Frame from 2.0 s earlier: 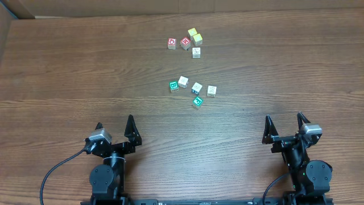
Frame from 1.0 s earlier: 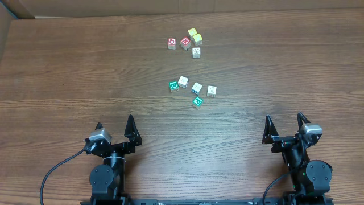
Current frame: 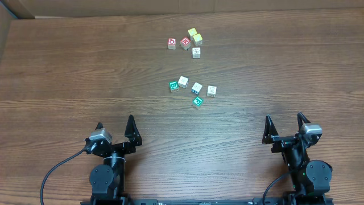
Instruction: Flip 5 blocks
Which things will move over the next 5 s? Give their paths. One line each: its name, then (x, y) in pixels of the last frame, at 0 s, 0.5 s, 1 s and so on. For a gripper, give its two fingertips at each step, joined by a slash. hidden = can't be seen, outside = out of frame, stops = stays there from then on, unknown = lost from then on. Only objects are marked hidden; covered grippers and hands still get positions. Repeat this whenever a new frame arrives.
robot's left gripper: (100, 124)/(126, 118) (100, 124)/(126, 118) (100, 124)/(127, 118) (109, 118)/(136, 119) (77, 88)/(115, 90) (91, 72)/(128, 67) (116, 78)/(116, 78) (105, 81)/(127, 77) (99, 82)/(133, 76) stops
robot's right gripper: (267, 116)/(297, 113) (267, 116)/(297, 113) (267, 116)/(297, 113) (267, 115)/(297, 110) (296, 84)/(335, 80) (272, 58)/(305, 62) (261, 64)/(271, 67) (267, 69)/(268, 70) (234, 78)/(255, 85) (205, 94)/(224, 98) (201, 86)/(220, 89)

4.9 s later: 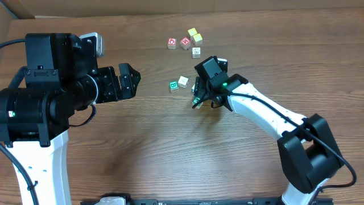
white wooden block: hidden hidden hidden hidden (185, 127) (188, 133) (192, 138) (193, 139) (193, 139) hidden hidden
robot's right gripper: (200, 86)/(218, 89) (209, 89)/(221, 92) (216, 92)/(221, 92) (200, 93)/(206, 93) (184, 119)/(189, 119) (182, 127)/(192, 127) (176, 126)/(200, 126) (182, 138)/(199, 138) (185, 136)/(200, 136) (188, 139)/(195, 139) (187, 138)/(194, 138)

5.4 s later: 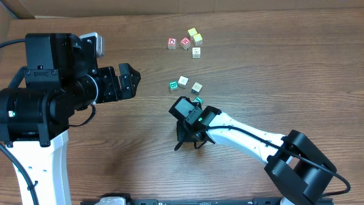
robot's right gripper: (183, 134)/(190, 134) (183, 129)/(190, 129) (181, 126)/(197, 126) (185, 112)/(200, 115) (179, 125)/(189, 128) (182, 124)/(192, 128) (185, 127)/(193, 130) (183, 127)/(194, 128) (184, 128)/(193, 128) (182, 125)/(194, 126) (183, 98)/(199, 100)

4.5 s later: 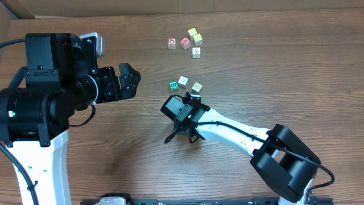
robot's right gripper: (182, 125)/(194, 126) (183, 98)/(199, 100) (191, 94)/(209, 93) (191, 103)/(206, 99) (196, 107)/(202, 105) (183, 94)/(190, 93) (165, 125)/(172, 124) (169, 131)/(177, 130) (162, 131)/(179, 129) (164, 132)/(164, 131) (167, 138)/(167, 138)

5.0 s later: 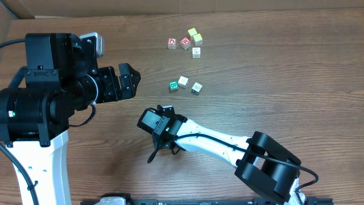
robot's right gripper: (167, 138)/(167, 138) (170, 135)/(171, 135) (172, 130)/(174, 130) (169, 127)/(171, 127) (180, 108)/(181, 108) (187, 115)/(188, 115) (186, 120)/(187, 120) (186, 117)/(187, 117) (187, 120)/(188, 120) (186, 122)/(187, 122) (197, 111)/(198, 111)

